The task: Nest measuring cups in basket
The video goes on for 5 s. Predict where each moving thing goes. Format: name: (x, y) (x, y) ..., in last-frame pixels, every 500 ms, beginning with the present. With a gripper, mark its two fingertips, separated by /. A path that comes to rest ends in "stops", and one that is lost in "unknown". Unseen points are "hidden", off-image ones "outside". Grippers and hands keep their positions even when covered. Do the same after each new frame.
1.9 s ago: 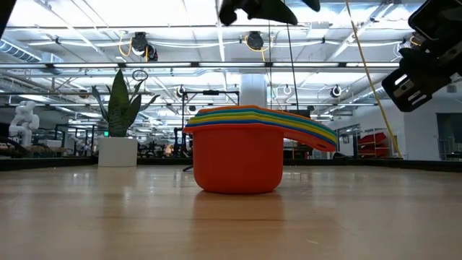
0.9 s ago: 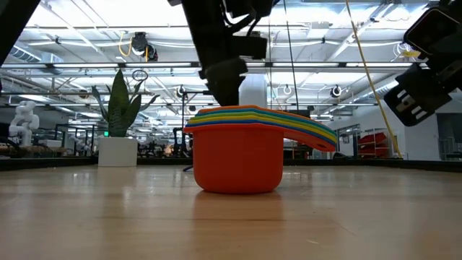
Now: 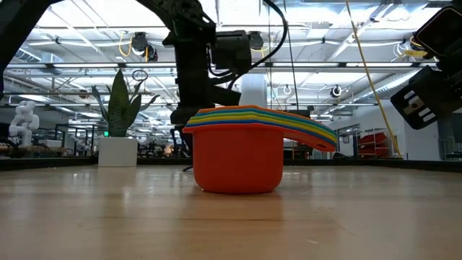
small purple measuring cup: (215, 166) (215, 166) (216, 165) (234, 126) (268, 37) hidden hidden hidden hidden hidden hidden
robot's left gripper: (202, 150)/(198, 159) (205, 165)/(202, 174) (211, 167)/(213, 171) (215, 170)/(215, 170) (266, 52)/(266, 52) outside outside outside outside outside outside
robot's right gripper: (461, 84)/(423, 108) (461, 87)/(423, 111) (461, 88)/(423, 111) (442, 67)/(406, 91) (439, 60)/(403, 84) outside outside outside outside outside outside

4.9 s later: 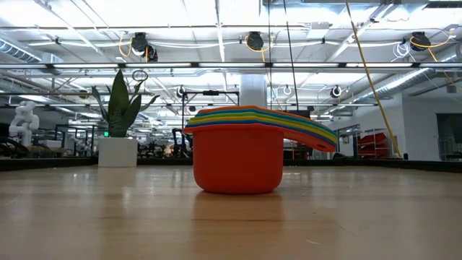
small purple measuring cup: hidden hidden hidden (257, 38) (243, 84) (248, 97) (252, 100) (256, 103) (257, 106) (255, 109) (253, 113)
robot's right gripper: outside outside outside (309, 75)/(309, 75) (301, 93)/(301, 93) (299, 103)/(298, 98) (301, 109)/(300, 92) (310, 111)/(308, 93) (315, 126)/(311, 108) (342, 125)/(333, 111) (357, 126)/(345, 114)

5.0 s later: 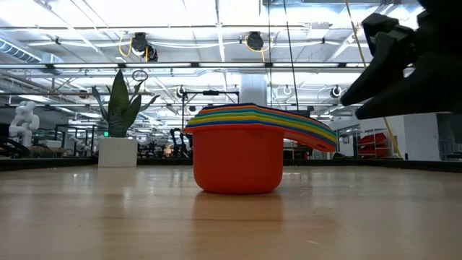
robot's left gripper: outside outside outside outside outside outside outside outside outside outside (321, 58)/(370, 27)
robot's right gripper: (357, 126)/(345, 114) (385, 75)/(374, 72) (408, 9)/(395, 12) (444, 39)/(428, 41) outside outside outside outside outside outside outside

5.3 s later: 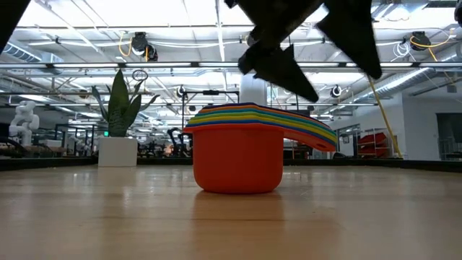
small purple measuring cup: (253, 113) (253, 113) (256, 111) (269, 108) (269, 108) (269, 108) (266, 108) (257, 106) (256, 105) (251, 104) (257, 93)
nested stack of multicolored measuring cups: (246, 147) (246, 147) (248, 146) (255, 143) (255, 143) (255, 143) (252, 144) (245, 143) (244, 143) (239, 142) (246, 134)
robot's left gripper: (319, 97)/(376, 75) (294, 123)/(350, 107) (296, 128)/(354, 105) (316, 108)/(382, 75) (322, 112)/(363, 104) (314, 140)/(345, 146) (324, 148)/(346, 147) (326, 147)/(344, 147) (320, 138)/(349, 143) (323, 146)/(344, 149) (325, 146)/(341, 148)

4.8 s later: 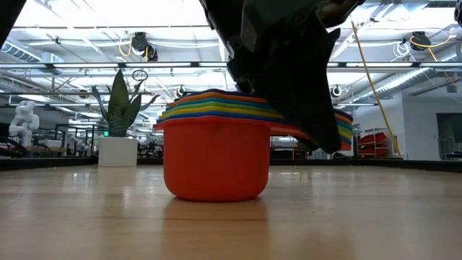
small purple measuring cup: (243, 102) (278, 79) hidden hidden hidden hidden hidden hidden hidden hidden hidden
nested stack of multicolored measuring cups: (232, 142) (267, 121) (278, 61) (284, 17) (289, 3) (302, 0) (314, 0) (325, 0) hidden hidden hidden
robot's left gripper: (317, 150)/(331, 153) (349, 124)/(371, 120) (373, 58)/(402, 38) outside outside outside outside outside outside outside outside
robot's right gripper: outside outside outside outside (407, 2)/outside outside outside outside outside outside outside

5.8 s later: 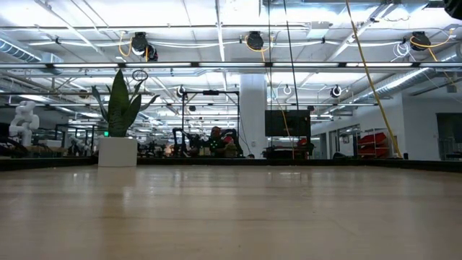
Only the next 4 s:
teal plastic basket: hidden hidden hidden (430, 134) (437, 134) stops
robot's left gripper: outside outside outside outside outside outside outside outside (322, 25)/(355, 3)
robot's right gripper: outside outside outside outside outside outside outside (458, 39)/(419, 37) outside/(459, 46)

